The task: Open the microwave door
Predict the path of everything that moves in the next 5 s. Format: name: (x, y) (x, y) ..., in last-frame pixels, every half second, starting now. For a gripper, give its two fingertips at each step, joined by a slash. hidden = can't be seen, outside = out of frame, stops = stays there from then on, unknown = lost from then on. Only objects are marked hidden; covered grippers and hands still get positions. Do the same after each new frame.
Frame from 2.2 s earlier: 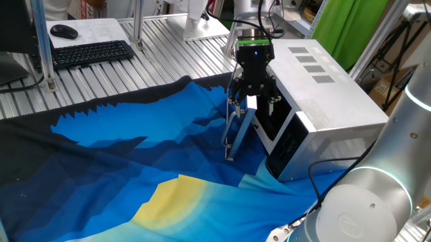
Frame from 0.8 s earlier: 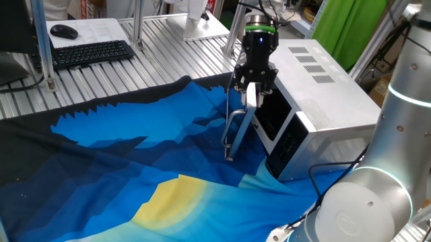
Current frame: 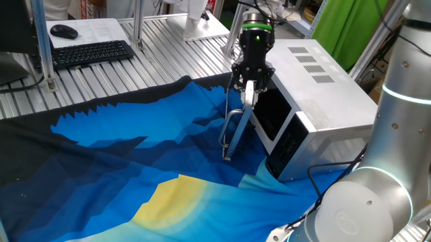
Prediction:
gripper: (243, 105)/(251, 106) (240, 107)/(254, 108) (240, 105)/(253, 106) (242, 108)/(256, 110) (247, 108)/(260, 111) stops

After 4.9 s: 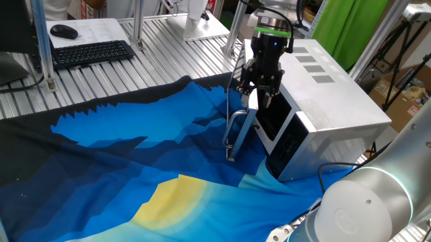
gripper: (244, 108)/(262, 109) (243, 109)/(261, 111) (234, 110)/(254, 112) (221, 111)/(241, 113) (212, 114)/(231, 117) (212, 114)/(231, 118) (212, 114)/(231, 116) (212, 116)/(231, 114) (205, 122)/(223, 119) (191, 132)/(204, 130) (174, 134)/(186, 133)

